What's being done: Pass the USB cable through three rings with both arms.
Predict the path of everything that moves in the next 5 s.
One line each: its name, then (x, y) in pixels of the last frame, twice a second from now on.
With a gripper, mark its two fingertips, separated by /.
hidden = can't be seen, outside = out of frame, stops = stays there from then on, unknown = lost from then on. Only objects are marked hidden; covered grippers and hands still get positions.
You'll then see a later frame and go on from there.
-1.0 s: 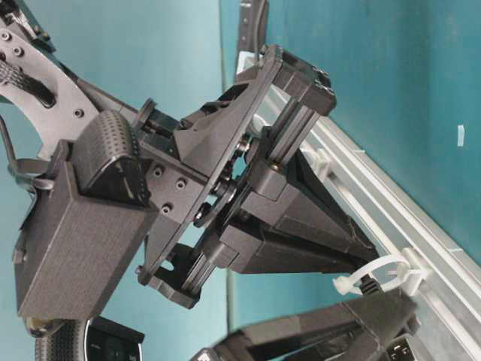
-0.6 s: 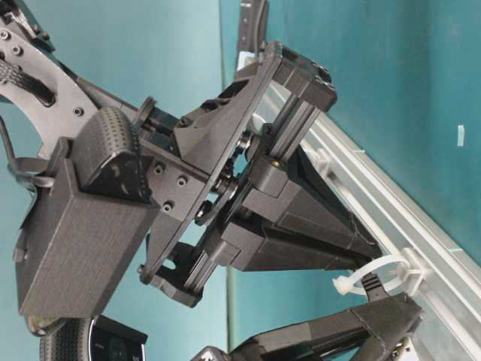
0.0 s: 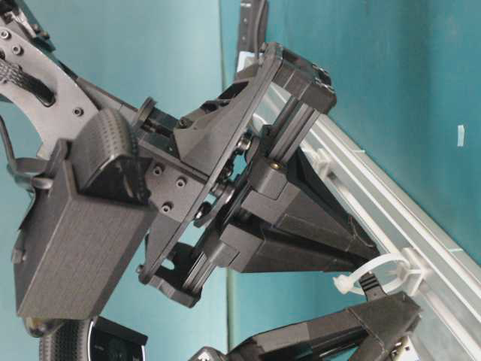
black USB cable: (301, 180) (302, 188) (305, 195) (307, 193) (309, 188) (309, 187) (310, 187) (312, 184) stops
left gripper: (378, 253)/(372, 265) (390, 218)/(334, 270) (362, 184)/(305, 239) (318, 159)/(268, 204) (273, 134)/(228, 169) (253, 97)/(209, 129) (248, 84)/(205, 115) (248, 85)/(206, 114) (248, 88)/(209, 112) (197, 78)/(165, 97) (127, 48)/(102, 58)
right gripper: (413, 300)/(419, 315) (419, 320)/(431, 331) (428, 344)/(439, 354) outside outside outside outside outside outside outside (105, 351)/(123, 351)

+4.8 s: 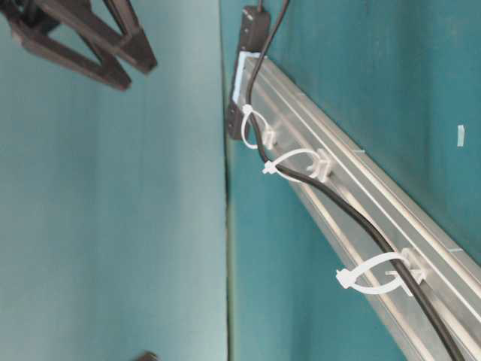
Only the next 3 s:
left gripper: (153, 68)/(128, 85) (95, 25)/(70, 25) outside outside outside outside outside
right gripper: (150, 353)/(157, 359) (51, 348)/(82, 341) (0, 359)/(24, 349) outside outside outside outside

